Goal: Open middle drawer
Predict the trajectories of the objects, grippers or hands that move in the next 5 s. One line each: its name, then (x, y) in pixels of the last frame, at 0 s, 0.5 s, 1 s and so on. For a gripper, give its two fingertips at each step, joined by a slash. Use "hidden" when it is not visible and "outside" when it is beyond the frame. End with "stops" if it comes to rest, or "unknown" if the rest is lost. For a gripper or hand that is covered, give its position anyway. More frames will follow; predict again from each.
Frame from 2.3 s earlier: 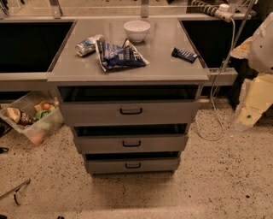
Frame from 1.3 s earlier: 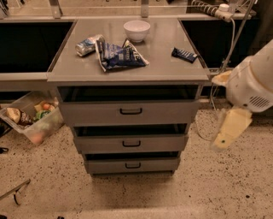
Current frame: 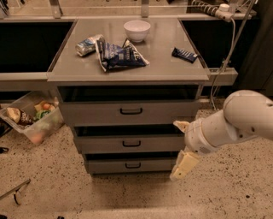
robot gripper: (174, 123)/(173, 178) (163, 134)/(159, 184) (155, 140)/(148, 184) (153, 138)/(145, 177) (152, 133)/(142, 170) (151, 128)/(140, 163) (151, 127)/(139, 160) (152, 127)/(139, 159) (150, 127)/(139, 157) (149, 132)/(141, 163) (147, 132)/(140, 163)

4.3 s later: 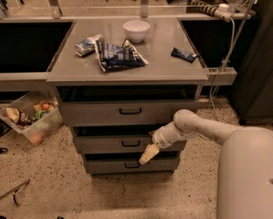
robot gripper: (149, 133)/(141, 163) (148, 132)/(140, 163) (147, 132)/(139, 163) (143, 129)/(135, 162) (142, 129)/(134, 162) (142, 129)/(134, 163) (145, 133)/(133, 168) (148, 137)/(132, 172) (147, 136)/(132, 171) stops

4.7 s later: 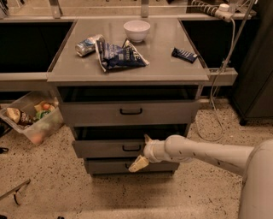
robot gripper: (145, 135)/(131, 170) (145, 134)/(131, 169) (146, 133)/(131, 168) (146, 132)/(131, 167) (146, 132)/(131, 166) (145, 129)/(130, 163) (145, 126)/(129, 160) (144, 124)/(129, 157) (144, 126)/(130, 157) (144, 128)/(131, 157) (145, 130)/(132, 158)

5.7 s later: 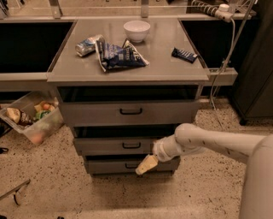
robot gripper: (153, 142)/(138, 173) (152, 147)/(137, 179) (148, 135)/(133, 168) (146, 134)/(131, 165) (143, 132)/(130, 163) (142, 132)/(130, 161) (143, 136)/(131, 163) (143, 137)/(130, 164) (148, 141)/(132, 168) (152, 147)/(134, 174) (152, 152)/(134, 180)

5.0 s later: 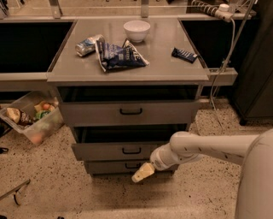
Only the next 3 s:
gray drawer with black handle: (131, 145) (131, 143) (131, 141) stops
robot gripper: (152, 152)/(134, 180) (148, 147)/(131, 176) (143, 142)/(128, 171) (140, 137)/(125, 168) (139, 134)/(124, 166) stops

